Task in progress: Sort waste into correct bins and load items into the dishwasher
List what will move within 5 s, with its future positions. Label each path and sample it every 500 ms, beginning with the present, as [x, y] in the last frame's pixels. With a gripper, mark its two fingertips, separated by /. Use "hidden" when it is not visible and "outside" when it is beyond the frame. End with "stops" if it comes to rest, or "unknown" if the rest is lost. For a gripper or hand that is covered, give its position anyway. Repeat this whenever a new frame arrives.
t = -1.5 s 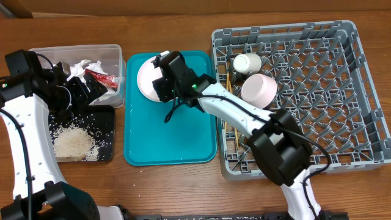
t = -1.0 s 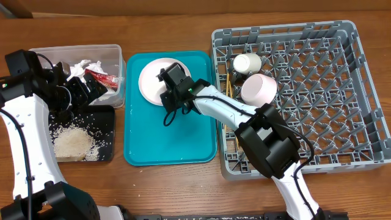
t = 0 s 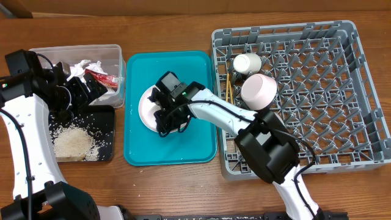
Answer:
pink plate: [164, 108] [165, 108] [165, 108] [165, 108] [165, 108] [164, 113] [187, 83] [287, 47] [305, 64] [305, 62] [305, 60]
robot's right gripper: [159, 130]/[159, 130] [179, 97]/[190, 91] [187, 103]/[198, 96] [188, 108]/[196, 104] [187, 108]/[195, 104] [189, 105]/[189, 105] [202, 64]/[203, 64] [317, 38]/[317, 38] [341, 54]/[341, 54] [335, 50]/[336, 50] [333, 41]/[333, 41]

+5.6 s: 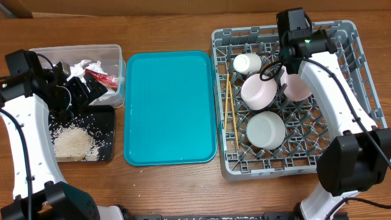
robot's right gripper: [313, 57]/[332, 44] [283, 49]/[314, 35] [232, 54]/[262, 42] [231, 55]/[261, 42] [249, 39]/[288, 25] [319, 95]/[379, 77] [290, 125]/[332, 112] [273, 125]/[306, 115] [269, 128]/[299, 122] stops

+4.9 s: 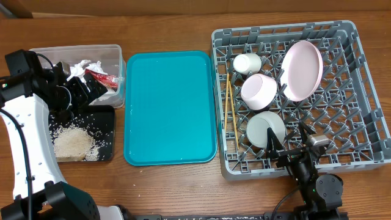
robot's left gripper: [84, 109]/[107, 89] [92, 105]/[116, 88] [117, 105]/[151, 104] [106, 112]/[144, 123] [111, 117]/[146, 127] [102, 126]/[136, 125] [100, 129]/[134, 130] [94, 131]/[128, 126] [92, 134]/[125, 126] stops
robot's right gripper: [269, 128]/[300, 122] [269, 128]/[300, 122] [269, 128]/[300, 122] [269, 128]/[300, 122] [269, 128]/[300, 122] [269, 128]/[300, 122] [269, 128]/[300, 122] [269, 128]/[300, 122] [269, 128]/[300, 122] [269, 128]/[300, 122] [277, 126]/[310, 122]

